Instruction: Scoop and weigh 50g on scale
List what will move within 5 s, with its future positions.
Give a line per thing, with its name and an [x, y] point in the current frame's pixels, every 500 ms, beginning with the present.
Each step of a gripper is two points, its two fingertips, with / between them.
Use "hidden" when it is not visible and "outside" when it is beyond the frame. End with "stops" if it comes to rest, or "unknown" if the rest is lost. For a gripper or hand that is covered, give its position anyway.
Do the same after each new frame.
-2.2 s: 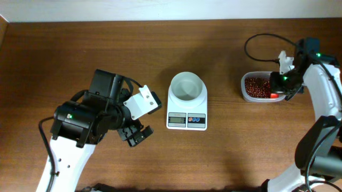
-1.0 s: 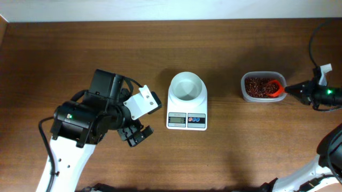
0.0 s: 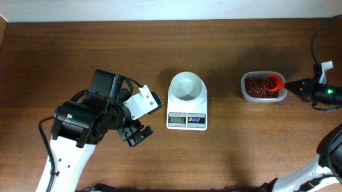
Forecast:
red measuring scoop: [279, 84] [277, 82] [212, 81] [202, 81] [196, 82] [196, 82] [196, 81] [194, 77] [194, 81] [252, 75] [269, 81]
robot's right gripper: [285, 85]/[285, 86] [281, 83]/[281, 83] [221, 80]/[221, 80] [204, 78]/[204, 78] [202, 82]/[202, 82] [201, 82]/[201, 82] [200, 80]/[200, 80] [198, 77]/[198, 77] [197, 81]/[197, 81] [256, 76]/[256, 76] [273, 80]/[273, 80]

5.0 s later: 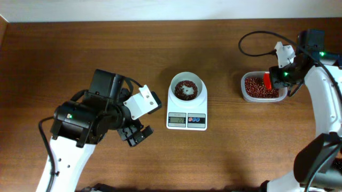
red measuring scoop: [269, 81] [272, 84] [276, 86] [268, 81] [212, 79] [198, 81] [197, 84] [196, 84] [197, 83] [197, 81] [198, 79]
robot's right gripper: [273, 80]/[273, 80] [261, 83]/[261, 83] [282, 86]/[282, 86] [280, 80]/[280, 80] [216, 78]/[216, 78] [203, 79]/[203, 79] [202, 84]/[202, 83] [198, 83]/[198, 83] [199, 82]/[199, 82] stops

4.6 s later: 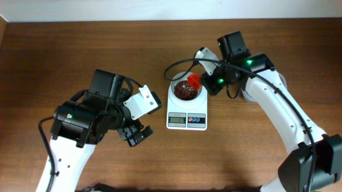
red measuring scoop: [197, 81] [198, 79] hidden [263, 91] [272, 91] [273, 88] [230, 86] [208, 86] [205, 79] [201, 76] [198, 76]
robot's right gripper: [200, 83]/[201, 83] [199, 79]/[199, 79] [255, 69]/[256, 69] [265, 92]/[266, 92] [278, 91]/[278, 91] [280, 88]/[280, 88] [235, 84]/[235, 84] [211, 86]/[211, 86] [211, 78]/[211, 78] [205, 75]/[205, 75] [204, 75]/[204, 75]

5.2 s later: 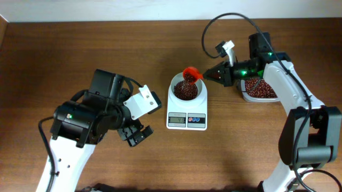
robot's right gripper: [204, 75]/[204, 75] [204, 75]/[204, 75] [201, 76]/[201, 76] [199, 73]/[200, 73] [202, 76]/[202, 76] [198, 78]/[198, 78] [200, 75]/[200, 74] [202, 73]/[202, 73] [200, 74]/[200, 74] stops

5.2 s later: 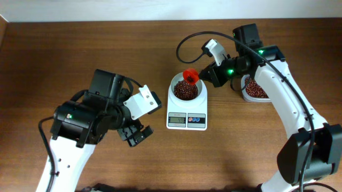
red measuring scoop: [196, 76] [222, 77] [249, 78] [275, 78] [290, 98] [304, 117] [252, 129] [252, 131] [255, 136] [258, 142] [259, 144]
robot's right gripper: [200, 76]/[200, 76] [197, 76]/[197, 76] [219, 66]/[219, 66] [278, 78]/[278, 78] [286, 66]/[286, 66] [304, 120]/[304, 120] [255, 130]/[255, 130] [254, 131]/[257, 133] [256, 139]/[261, 143] [262, 122]/[280, 134] [278, 68]/[282, 75]

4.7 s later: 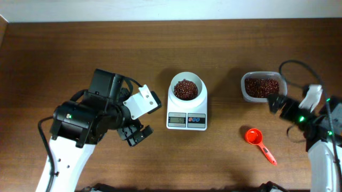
robot's right gripper: [269, 95]/[287, 103] [275, 71]/[279, 76] [240, 99]/[268, 88] [248, 113]/[279, 108] [242, 115]/[271, 110] [240, 118]/[268, 114] stops

